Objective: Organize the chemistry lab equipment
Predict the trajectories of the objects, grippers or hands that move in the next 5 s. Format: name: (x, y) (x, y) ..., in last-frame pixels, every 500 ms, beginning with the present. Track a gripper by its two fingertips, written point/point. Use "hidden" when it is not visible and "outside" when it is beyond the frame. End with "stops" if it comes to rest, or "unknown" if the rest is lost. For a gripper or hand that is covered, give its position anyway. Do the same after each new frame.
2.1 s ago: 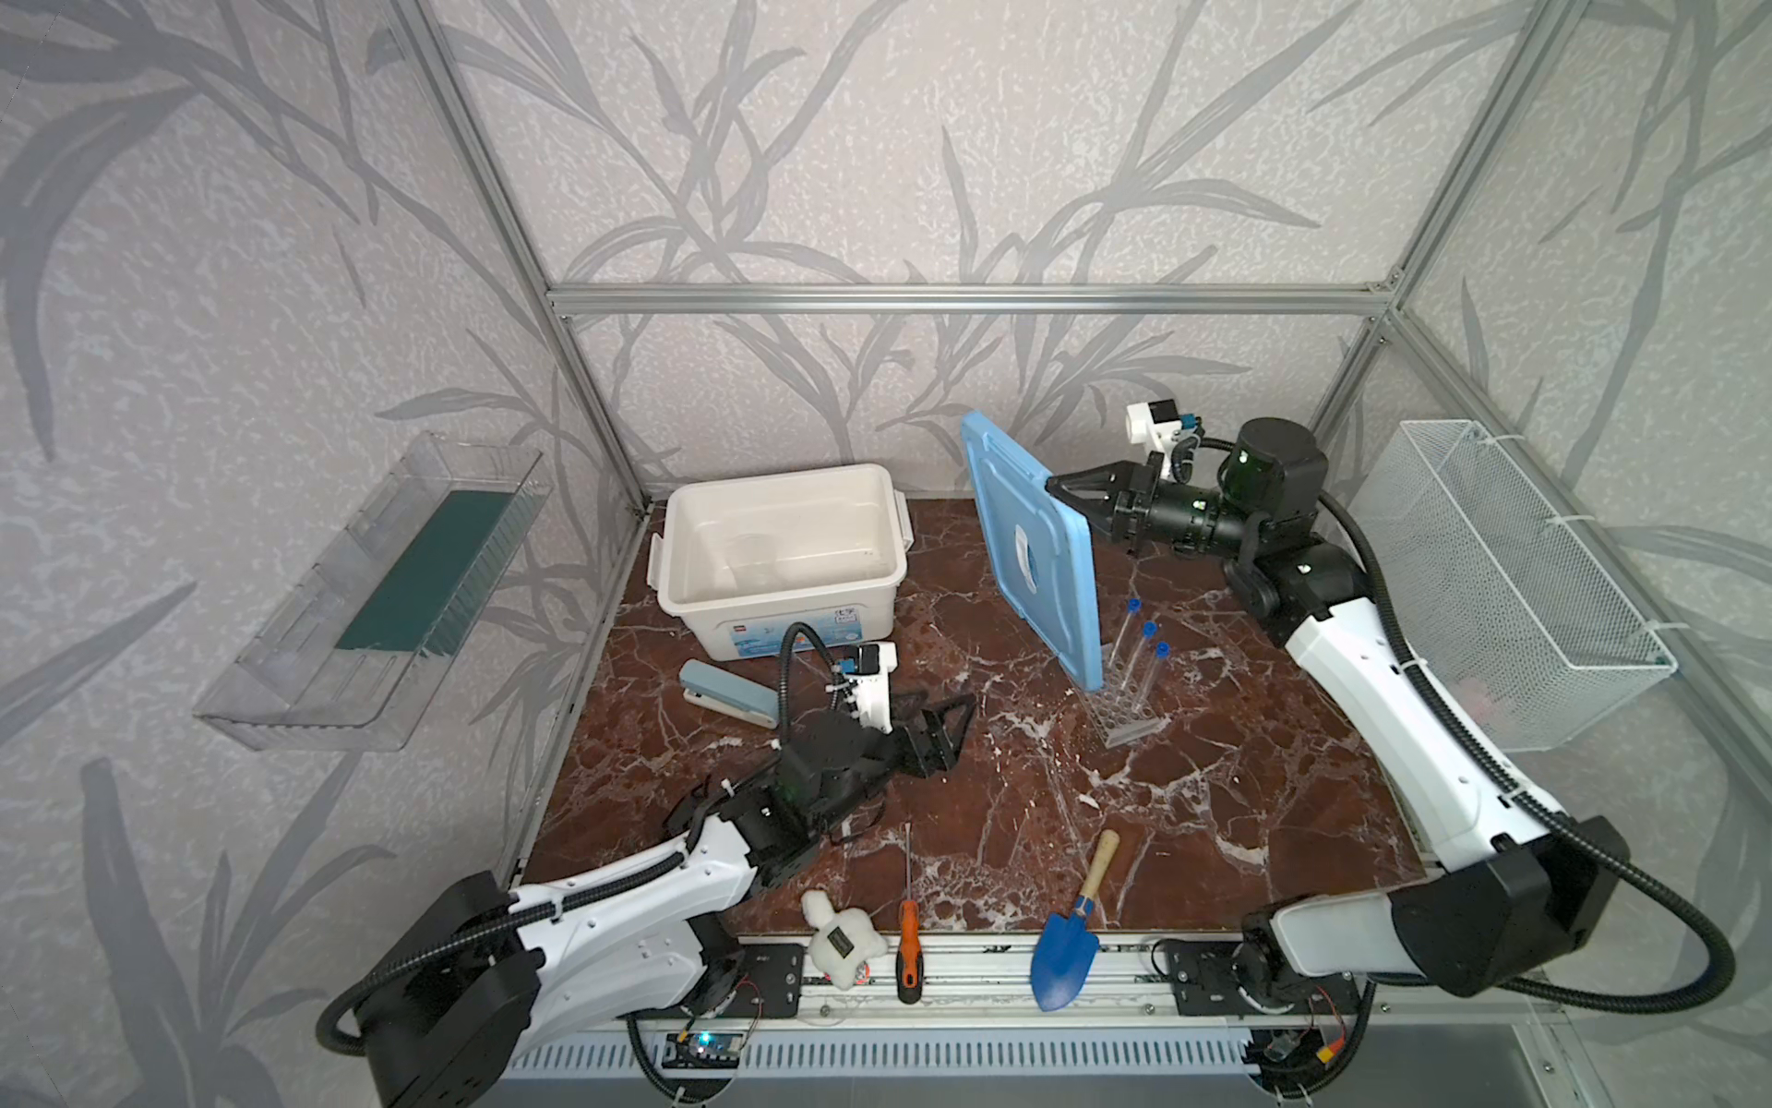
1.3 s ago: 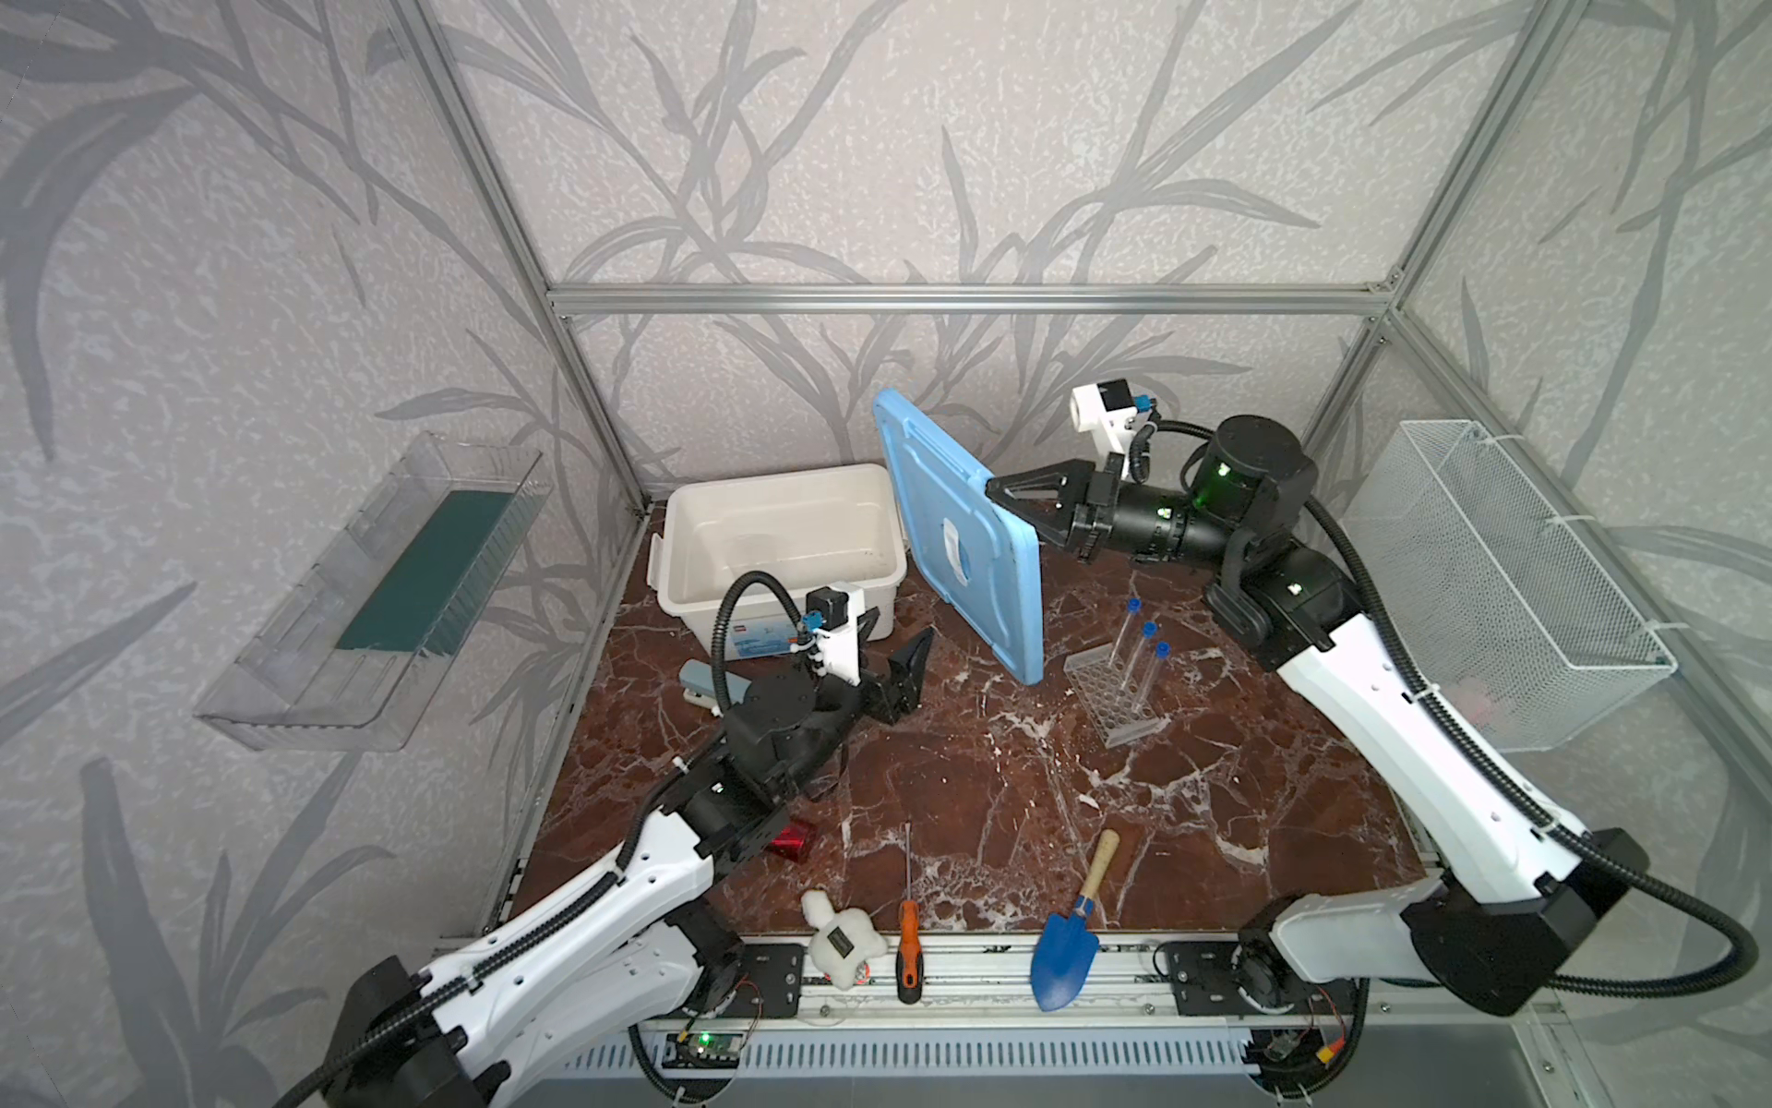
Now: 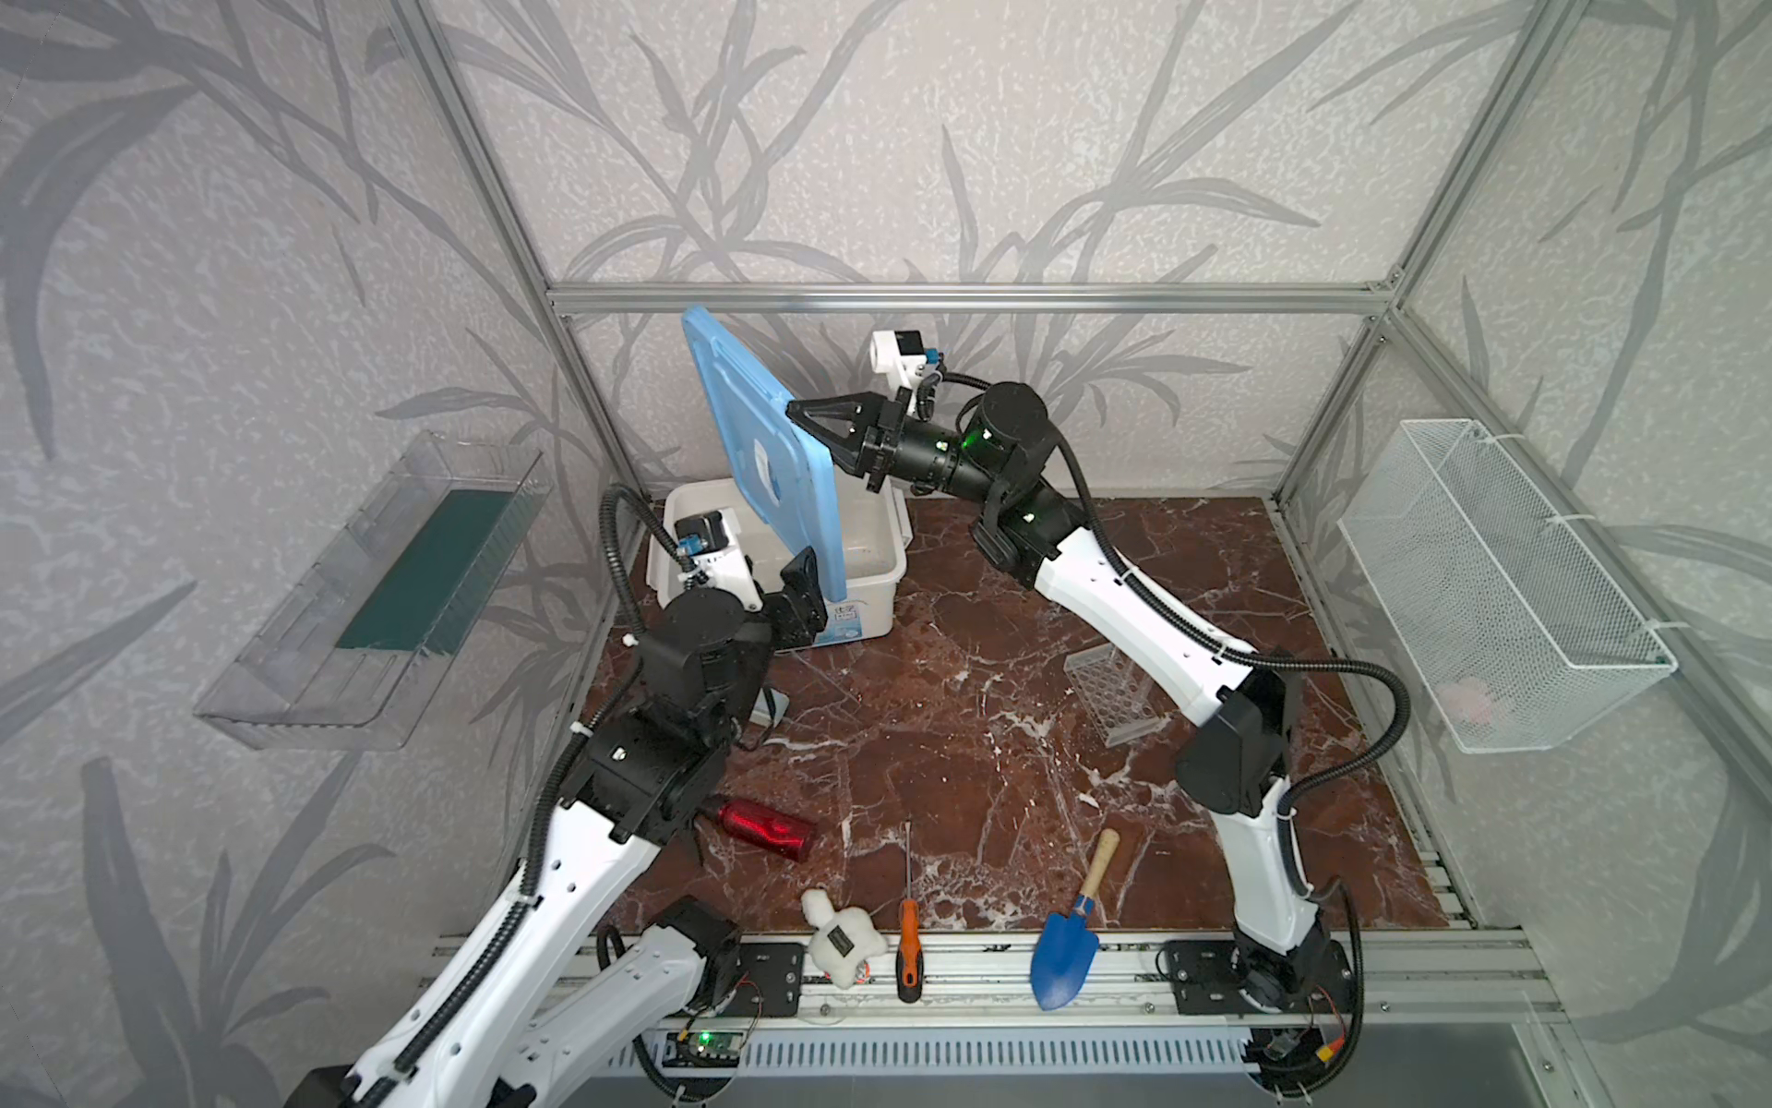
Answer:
blue plastic lid: (767, 463) (825, 435) (799, 483) (782, 523) (787, 524) (787, 524) (786, 524) (784, 522) (777, 521) stops
robot's left gripper: (752, 563)/(811, 552) (739, 481)/(803, 463) (798, 474)/(855, 462) (797, 500)/(853, 488) (733, 509)/(793, 493) (653, 580)/(722, 557) (626, 595)/(696, 571) (623, 605)/(692, 574) (639, 599)/(704, 567) (635, 597)/(701, 565) (614, 596)/(683, 564)
robot's right gripper: (792, 405)/(791, 408) (877, 365)/(876, 369) (898, 453)/(897, 458) (901, 507)/(900, 523) (897, 516)/(912, 536) (875, 518)/(898, 528) (878, 533)/(907, 536) (872, 530)/(916, 533) (863, 544)/(897, 546) (853, 545)/(885, 546) (848, 543)/(881, 548)

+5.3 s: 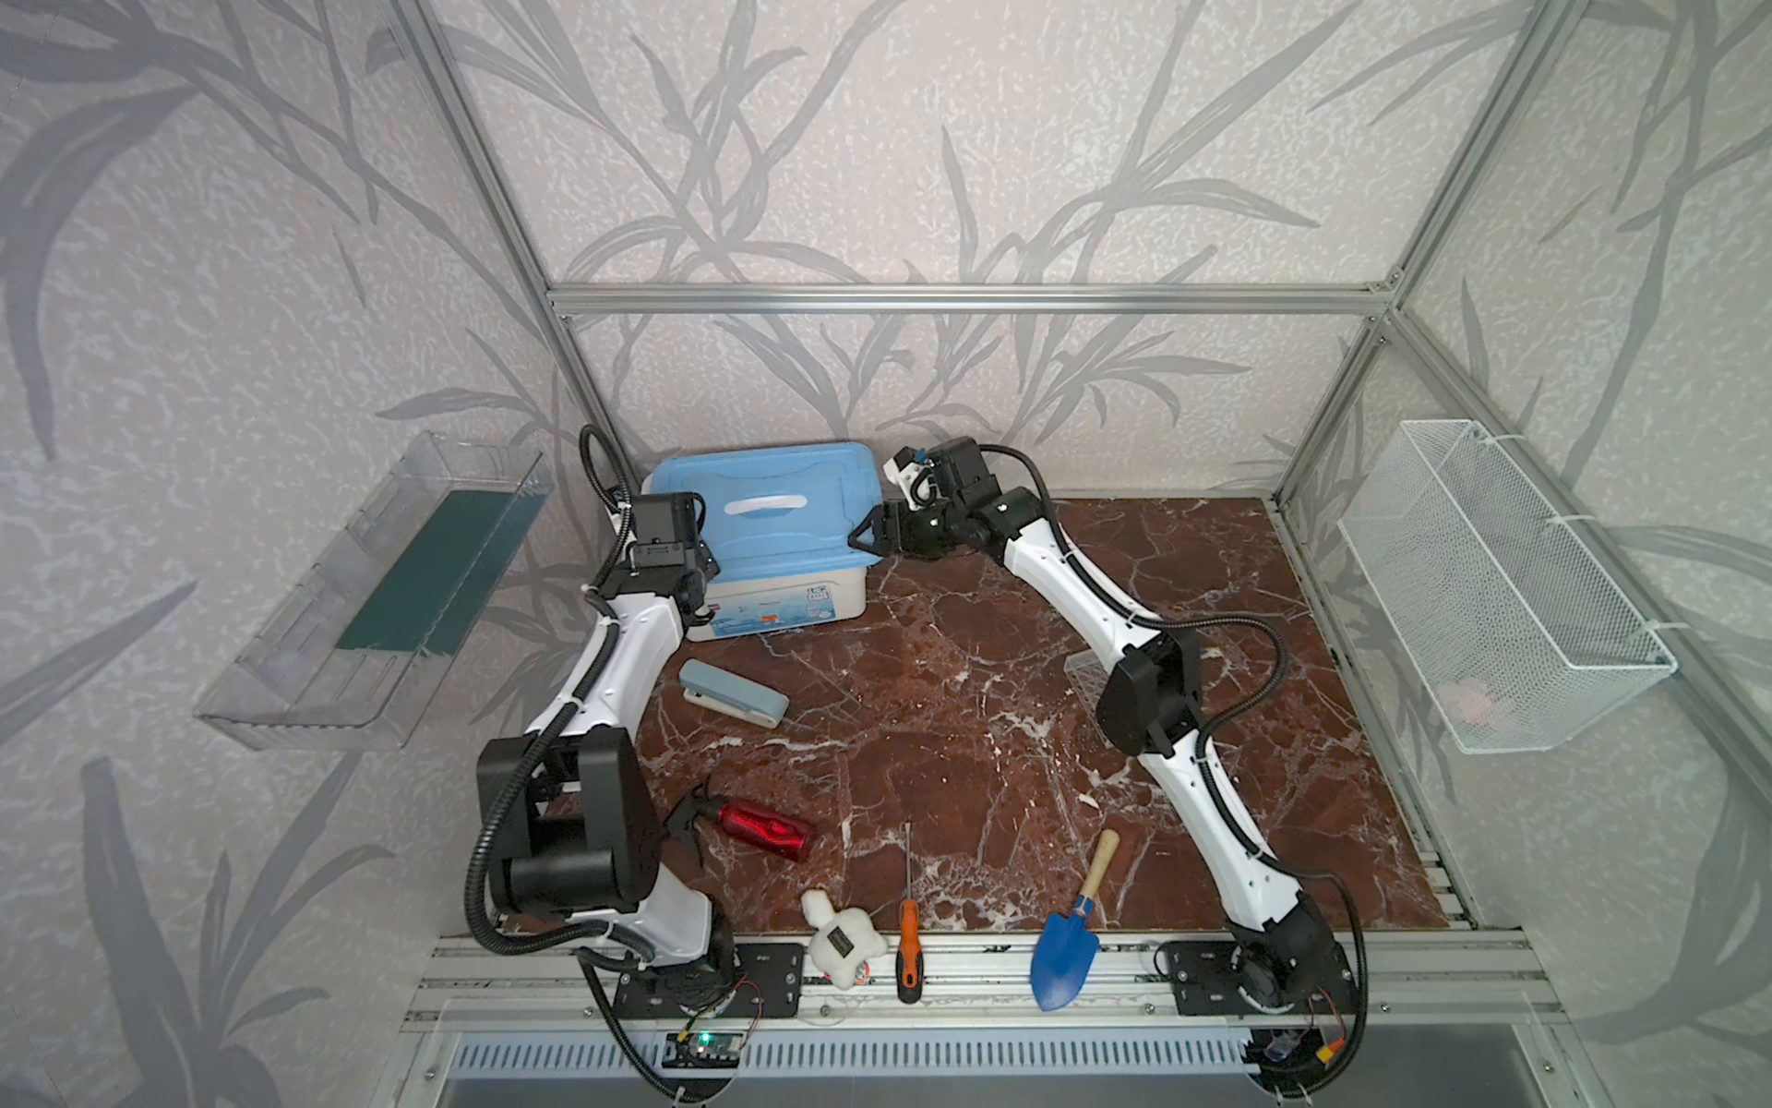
blue plastic lid: (764, 512) (776, 511) (789, 509) (800, 507) stops
robot's left gripper: (625, 583)/(682, 554) (641, 572)/(691, 547) (636, 567)/(700, 534) (654, 559)/(711, 525) (670, 561)/(735, 531) (642, 594)/(704, 551) (677, 666)/(707, 612) (657, 654)/(664, 600) (635, 628)/(639, 574) (634, 601)/(640, 568) (656, 577)/(659, 561)

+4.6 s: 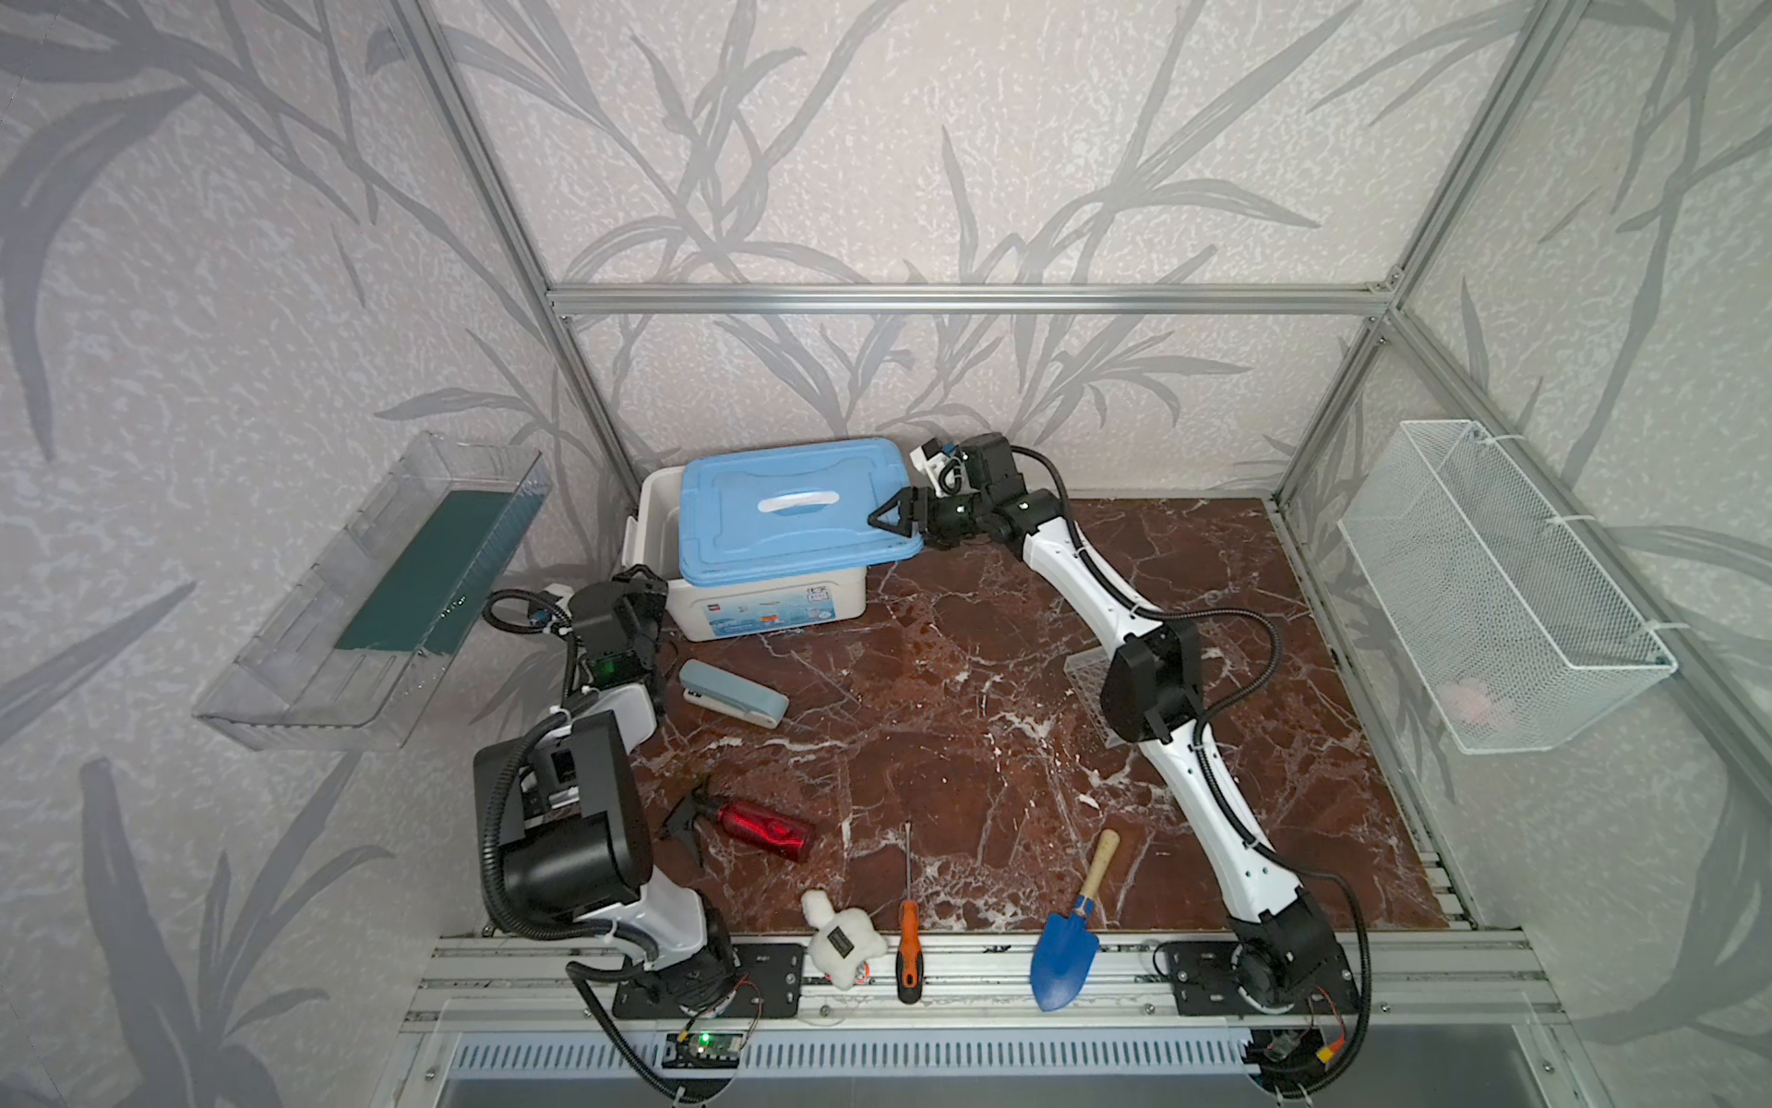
blue plastic lid: (797, 510) (811, 505) (842, 499) (889, 505) stops
white plastic bin: (756, 548) (774, 541) (820, 535) (869, 540) stops
robot's left gripper: (637, 599)/(643, 568) (667, 574)/(670, 558) (717, 567)/(721, 553) (771, 580)/(775, 566) (761, 606)/(768, 580) (734, 583)/(768, 534) (731, 542)/(787, 508) stops
robot's right gripper: (869, 519)/(895, 530) (869, 518)/(894, 529) (904, 518)/(930, 526) (956, 520)/(985, 530) (956, 523)/(987, 536) (960, 501)/(996, 518) (973, 496)/(1019, 514) (976, 518)/(1026, 526) (958, 508)/(999, 511) (945, 504)/(983, 505) (971, 517)/(1025, 511)

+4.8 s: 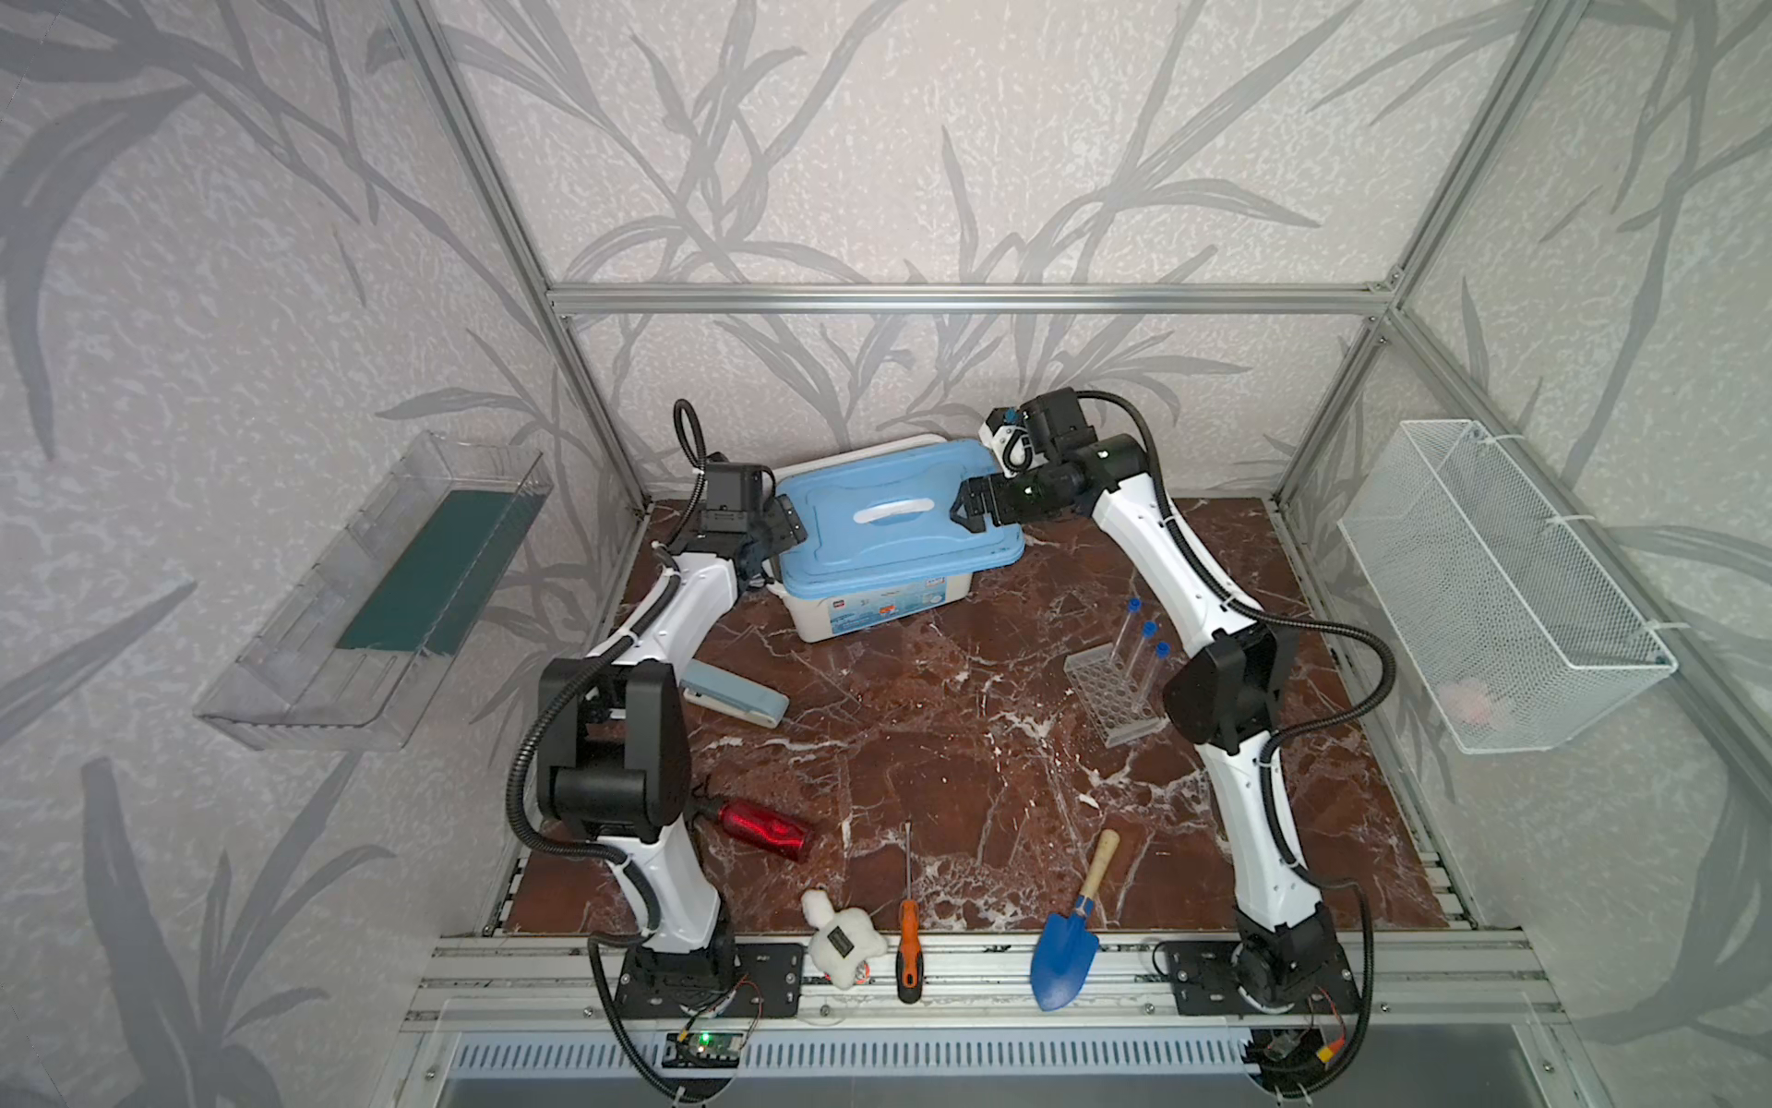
robot's right gripper: (953, 514)/(1008, 507) (993, 524)/(1040, 522) (958, 518)/(990, 520) (956, 511)/(1004, 505) (973, 594)/(1014, 578) (925, 617)/(962, 602) (909, 566)/(946, 553) (934, 538)/(972, 531) (923, 492)/(956, 486) (897, 530)/(927, 522) (889, 525)/(919, 520)

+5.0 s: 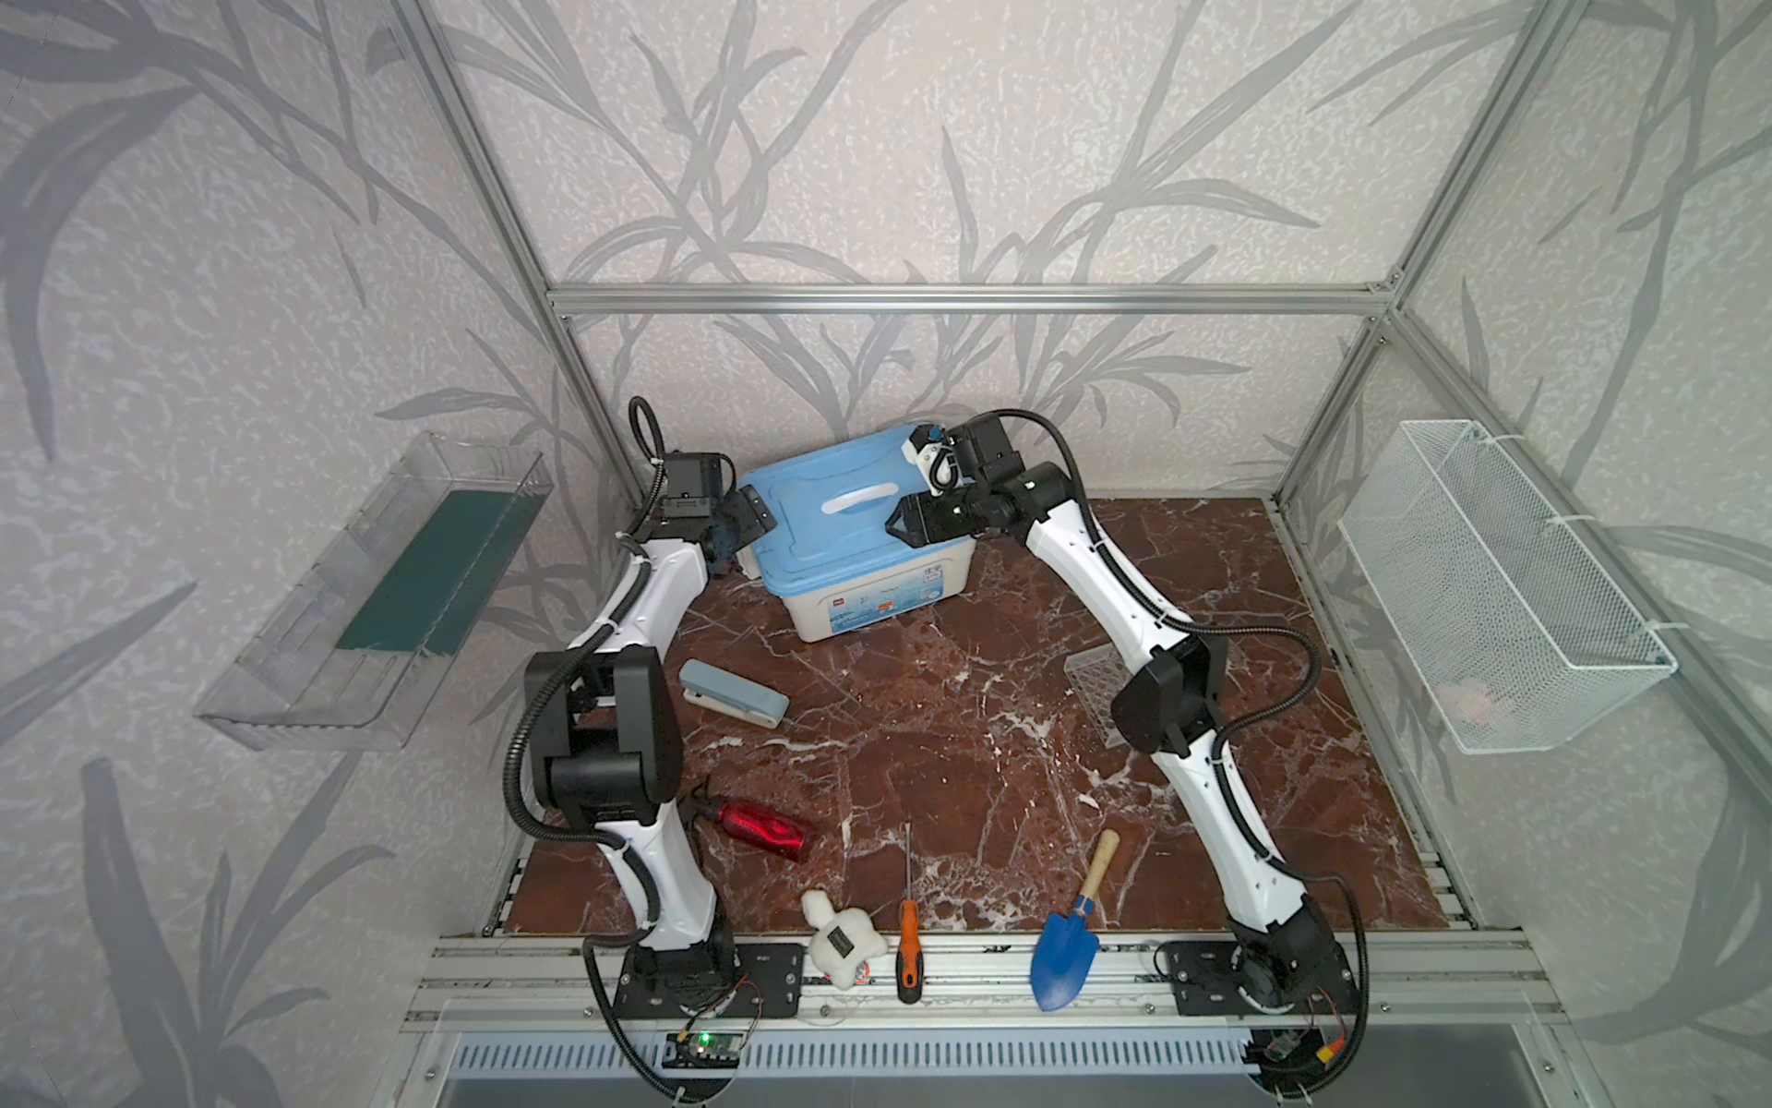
robot's left gripper: (711, 540)/(759, 510) (731, 573)/(770, 530) (753, 540)/(768, 524) (752, 533)/(764, 525) (754, 533)/(766, 525) (751, 534)/(766, 523) (752, 536)/(776, 517) (765, 535)/(792, 520) (757, 534)/(794, 521) (842, 484)/(881, 477) (918, 518)/(948, 518)
robot's right gripper: (888, 526)/(917, 521) (905, 515)/(933, 513) (905, 516)/(929, 514) (951, 469)/(999, 472) (955, 481)/(996, 494) (944, 488)/(969, 496) (941, 497)/(969, 498) (954, 513)/(990, 507) (953, 536)/(993, 530) (977, 542)/(1016, 549) (1003, 524)/(1030, 537)

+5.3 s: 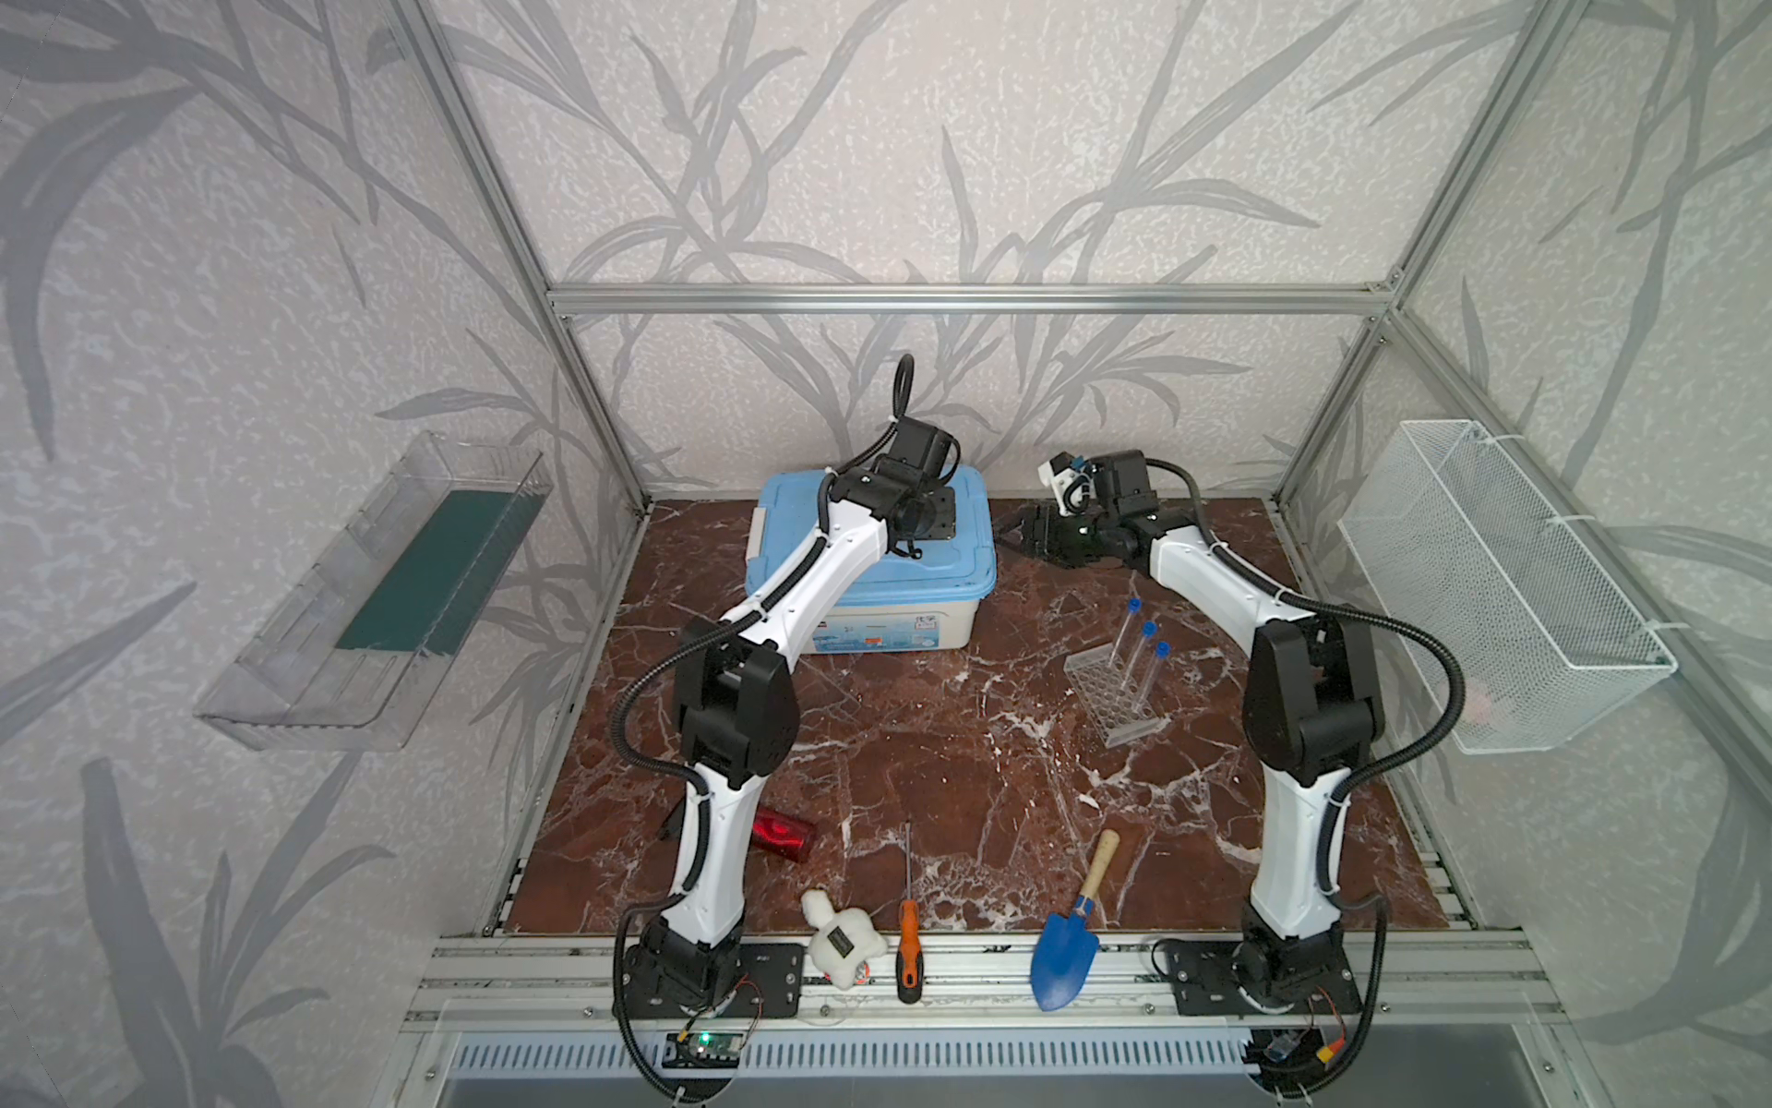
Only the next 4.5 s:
blue plastic lid: (875, 535) (871, 535) (861, 533) (844, 530) (834, 525) (840, 528) (844, 534) stops
white plastic bin: (872, 568) (868, 568) (858, 566) (841, 565) (833, 565) (840, 565) stops
robot's left gripper: (913, 518)/(943, 516) (826, 508)/(893, 506) (783, 526)/(847, 512) (754, 528)/(818, 508) (741, 528)/(805, 506) (743, 530)/(806, 511) (748, 531)/(809, 516) (771, 527)/(830, 516) stops
robot's right gripper: (994, 538)/(1019, 546) (990, 545)/(1014, 555) (979, 534)/(1001, 546) (950, 523)/(973, 535) (927, 534)/(954, 550) (946, 532)/(971, 547) (971, 528)/(994, 548) (946, 507)/(969, 534) (920, 532)/(954, 540) (923, 527)/(958, 530)

